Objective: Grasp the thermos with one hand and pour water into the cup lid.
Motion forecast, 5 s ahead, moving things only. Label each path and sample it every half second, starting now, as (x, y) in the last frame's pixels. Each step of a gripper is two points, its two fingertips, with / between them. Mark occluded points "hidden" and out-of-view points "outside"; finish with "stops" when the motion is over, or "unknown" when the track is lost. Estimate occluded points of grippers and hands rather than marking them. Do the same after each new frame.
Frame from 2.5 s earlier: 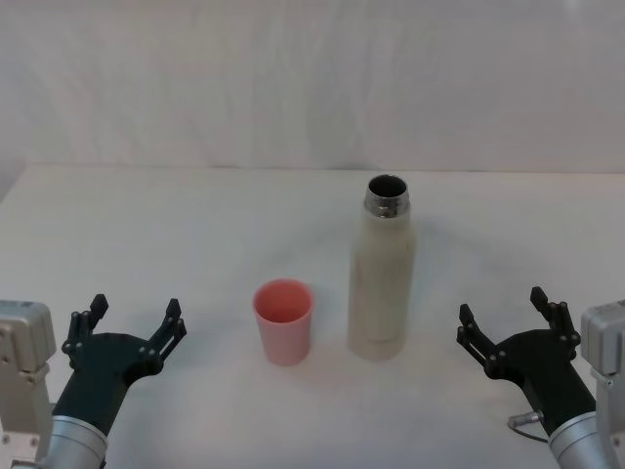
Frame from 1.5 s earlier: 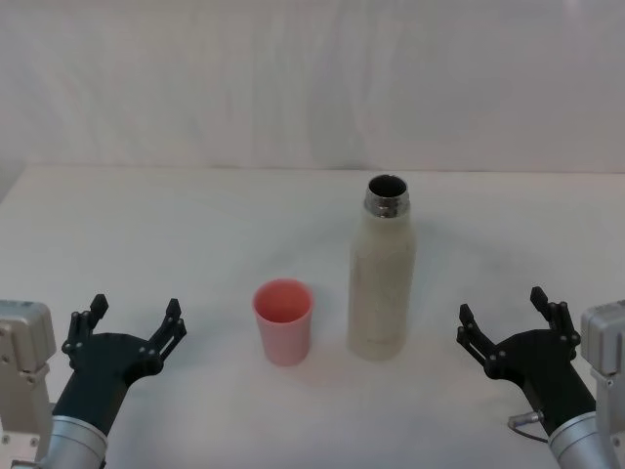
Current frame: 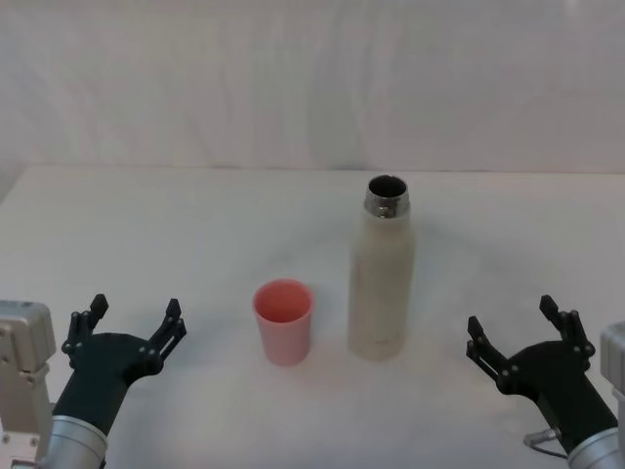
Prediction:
robot's right gripper: (476, 321)/(545, 304) (460, 351)/(524, 321) (437, 346)/(495, 315) (405, 332)/(461, 301) (387, 316)/(442, 288) (375, 307)/(430, 280) (368, 301)/(423, 275) (360, 297)/(415, 271) (356, 291)/(411, 265) stops

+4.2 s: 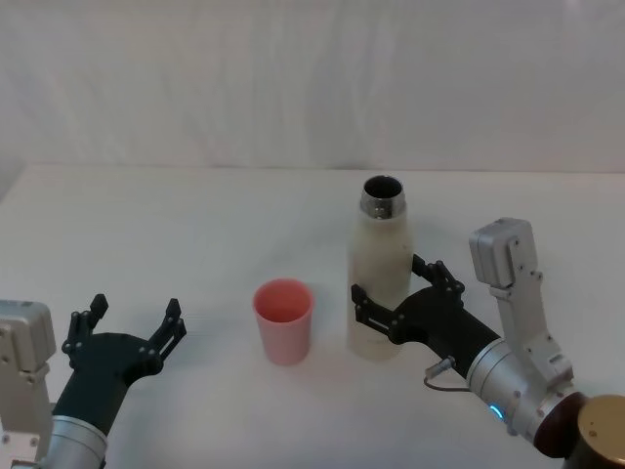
cream thermos bottle with steel neck: (379, 273) (381, 272) (382, 270) (381, 269) (379, 267) (377, 267) (378, 267) (383, 266) (397, 264) (408, 262) (412, 265)
robot's right gripper: (356, 290)/(411, 264) (357, 287)/(412, 262) (358, 287)/(412, 263) (353, 284)/(407, 261) (349, 279)/(402, 257) (346, 280)/(400, 258) (347, 279)/(399, 258) (348, 279)/(399, 258) (358, 277)/(410, 255) (380, 275)/(435, 244) (381, 286)/(432, 245)

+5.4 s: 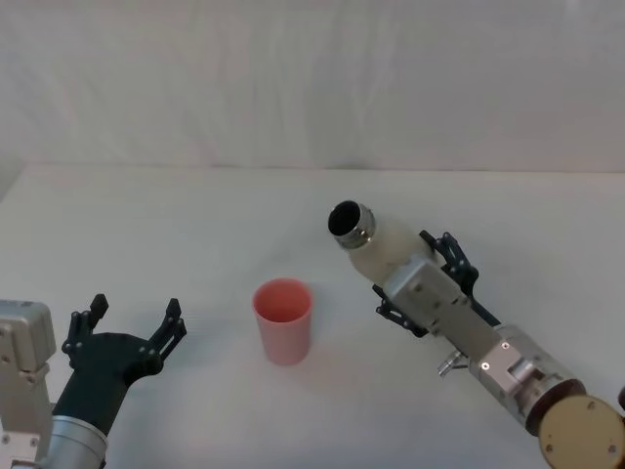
cream thermos bottle with steel neck: (406, 269) (397, 268) (394, 269) (389, 270) (383, 270) (383, 270) (384, 268) (385, 265) (385, 262) (385, 259) (385, 256)
robot's right gripper: (379, 287)/(424, 240) (374, 290)/(413, 240) (379, 295)/(411, 243) (376, 295)/(401, 242) (373, 294)/(394, 240) (375, 296)/(392, 242) (377, 293)/(391, 239) (379, 288)/(391, 235) (380, 286)/(391, 232) (380, 283)/(389, 229) (381, 280)/(388, 226)

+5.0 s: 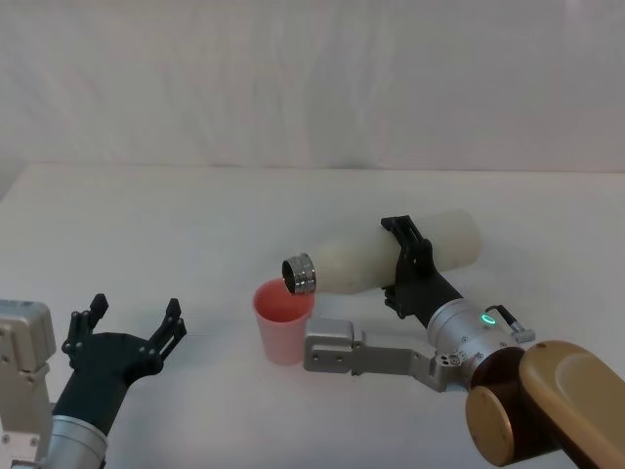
cream thermos bottle with steel neck: (385, 256) (384, 255) (384, 253) (383, 251) (381, 250) (380, 248) stops
robot's right gripper: (381, 280)/(388, 226) (382, 279)/(387, 226) (381, 277)/(385, 223) (381, 275)/(384, 222) (379, 275)/(382, 221) (378, 273)/(381, 220) (380, 271)/(382, 218) (380, 271)/(381, 218) (378, 274)/(378, 221) stops

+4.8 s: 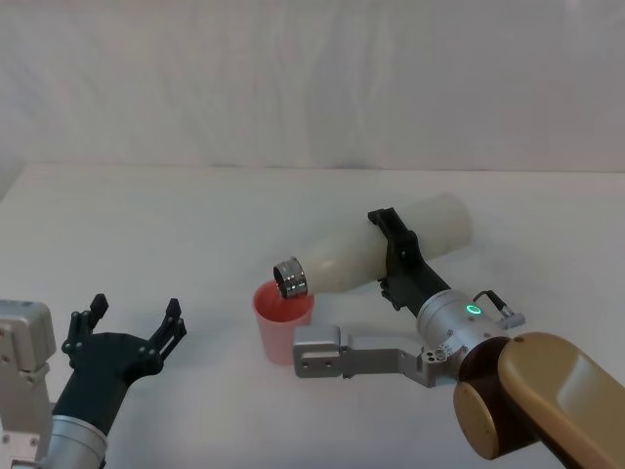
cream thermos bottle with steel neck: (376, 246) (377, 245) (379, 245) (397, 239) (442, 229) (451, 235) (443, 240) (416, 244) (395, 252) (382, 260) (381, 266)
robot's right gripper: (375, 272)/(375, 219) (377, 272)/(376, 219) (378, 271)/(380, 217) (392, 265)/(407, 210) (427, 252)/(463, 199) (435, 251)/(486, 203) (411, 257)/(467, 218) (380, 267)/(432, 235) (358, 271)/(409, 242) (350, 279)/(400, 252) (348, 284)/(398, 258)

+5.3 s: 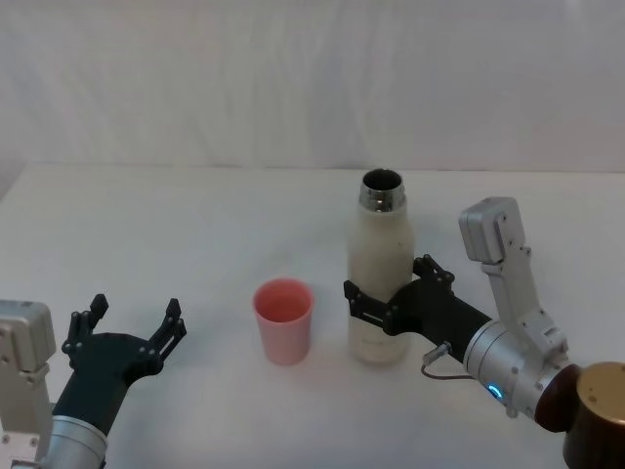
robot's right gripper: (349, 286)/(399, 261) (351, 292)/(400, 267) (351, 296)/(400, 270) (351, 297)/(400, 272) (351, 298)/(402, 272) (351, 298)/(402, 271) (352, 301)/(403, 274) (365, 307)/(417, 279) (387, 325)/(441, 296) (416, 341)/(471, 313) (417, 342)/(472, 314)

